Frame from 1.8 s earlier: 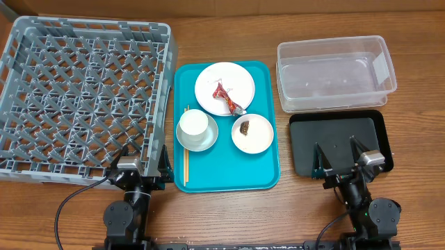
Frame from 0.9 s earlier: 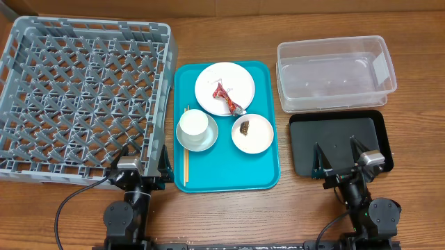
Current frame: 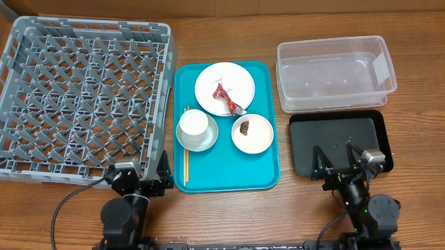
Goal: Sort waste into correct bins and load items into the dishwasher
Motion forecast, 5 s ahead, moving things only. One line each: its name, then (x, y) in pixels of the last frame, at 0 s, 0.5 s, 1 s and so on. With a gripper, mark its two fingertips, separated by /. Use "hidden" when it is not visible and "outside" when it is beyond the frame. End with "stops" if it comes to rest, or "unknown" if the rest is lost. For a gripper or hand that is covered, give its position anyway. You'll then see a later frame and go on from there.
red wrapper: (228, 99) (228, 99) (228, 99) (228, 99) (228, 99) (232, 91) (253, 50) (306, 89) hidden hidden (310, 84)
robot's left gripper: (129, 155)/(164, 152) (119, 157)/(157, 151) (118, 162)/(157, 153) (101, 171)/(136, 150) (100, 172)/(135, 150) (100, 172)/(135, 150) (98, 172)/(133, 150) stops
robot's right gripper: (314, 146)/(346, 143) (314, 126)/(348, 123) (298, 94)/(329, 92) (238, 100)/(268, 85) (224, 111)/(242, 102) (233, 112)/(234, 111) (263, 72)/(263, 72) (296, 63)/(315, 68) (236, 65)/(258, 58) (238, 20)/(267, 9) (223, 75)/(244, 67)

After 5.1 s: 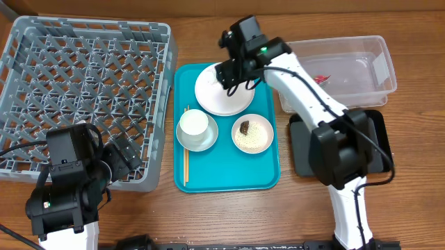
crumpled white napkin: (220, 81) (220, 81) (221, 81) (234, 81) (287, 84) (341, 87) (338, 85) stops
robot's left gripper: (96, 171)/(131, 149) (96, 171)/(131, 149) (96, 172)/(131, 150) (96, 172)/(131, 150) (97, 171)/(132, 149) (99, 169)/(135, 150) (121, 160)/(160, 157) (134, 159)/(175, 167) (113, 160)/(156, 158) stops
robot's right gripper: (219, 80)/(239, 71) (219, 89)/(233, 84) (226, 88)/(229, 87) (239, 90)/(239, 90) (319, 53)/(319, 53) (320, 69)/(336, 77) (348, 98)/(369, 106) (266, 128)/(286, 125) (234, 145)/(250, 141) (233, 147)/(243, 144) (239, 148)/(240, 147)

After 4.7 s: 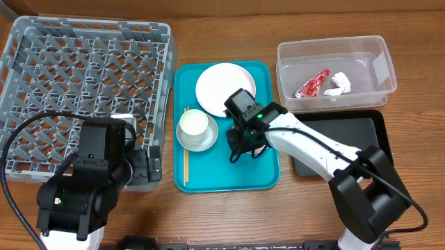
pale pink bowl: (252, 133) (262, 132) (273, 130) (297, 130) (314, 130) (334, 123) (345, 119) (333, 126) (321, 126) (321, 122) (304, 109)
white rice: (252, 136) (262, 134) (273, 133) (301, 135) (318, 143) (331, 147) (337, 146) stops
robot's right gripper: (234, 147)/(242, 144) (241, 147)/(241, 147) (257, 128)/(257, 128) (291, 117)/(291, 117) (310, 124)/(310, 124) (351, 111)/(351, 111) (358, 110)/(358, 110) (340, 121)/(340, 121) (327, 123)/(327, 123) (327, 120)/(327, 120) (310, 107)/(310, 107)

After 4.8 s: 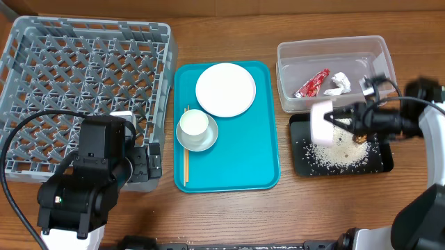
pale pink bowl: (322, 123) (276, 87) (237, 91) (227, 93) stops
white cup: (194, 125) (194, 125) (194, 125) (194, 125) (194, 125) (194, 123) (197, 124) (194, 125) (192, 126) (217, 104) (236, 99)
robot's left gripper: (112, 156)/(155, 153) (112, 155)/(155, 152) (112, 155)/(155, 152) (112, 155)/(155, 152) (102, 164)/(143, 150) (101, 165)/(142, 150) (101, 165)/(142, 150) (101, 166)/(142, 150) (101, 166)/(142, 150) (101, 166)/(142, 150) (157, 125)/(191, 127)
robot's right gripper: (324, 117)/(324, 117) (265, 94)/(265, 94) (227, 99)/(227, 99) (229, 121)/(240, 112) (209, 116)/(222, 109) (202, 134)/(212, 130) (202, 131)/(211, 129) (203, 120)/(209, 118) (202, 123)/(203, 123) (216, 121)/(216, 121) (261, 98)/(261, 98)

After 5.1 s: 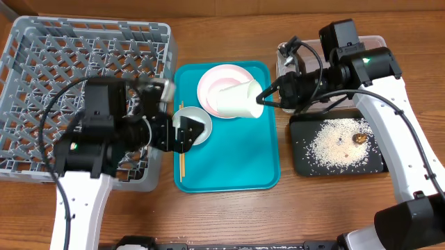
white cup: (239, 100) (234, 101) (231, 103) (226, 108) (224, 110) (223, 108) (222, 106) (162, 121) (96, 139) (87, 141) (94, 140)
robot's left gripper: (173, 119)/(203, 127) (212, 104)/(221, 131) (217, 98)/(219, 132) (216, 93)/(220, 127) (221, 93)/(225, 124) (222, 99)/(224, 119) (215, 100)/(223, 115) (158, 119)/(177, 120) (74, 152)/(93, 138) (78, 148)/(95, 134) (79, 152)/(106, 128)
robot's right gripper: (258, 102)/(258, 102) (251, 102)/(251, 102) (249, 102)/(249, 102) (244, 107)/(244, 107) (240, 110)/(240, 110) (240, 110)/(240, 110) (242, 112)/(243, 111) (290, 106)/(297, 106) (324, 109)/(333, 111) stops

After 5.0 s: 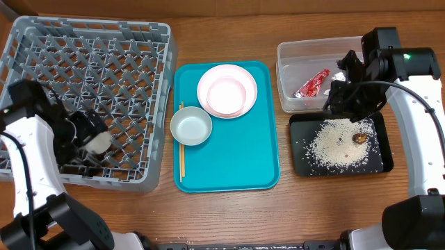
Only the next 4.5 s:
grey bowl: (191, 126) (191, 126) (191, 126) (191, 130) (170, 106) (148, 86) (134, 79) (117, 82) (110, 91) (109, 92)
robot's left gripper: (79, 152)/(106, 128) (139, 106)/(175, 100) (197, 126)/(222, 130) (209, 142)/(210, 142) (196, 105)/(196, 105) (141, 79)/(141, 79) (139, 77)/(139, 77) (110, 96)/(114, 84) (104, 89)/(120, 82) (196, 81)/(227, 95)
robot's right gripper: (324, 111)/(333, 113) (314, 111)/(342, 116) (309, 110)/(343, 117) (309, 110)/(343, 117) (309, 110)/(343, 117) (309, 111)/(343, 118) (309, 113)/(343, 119) stops

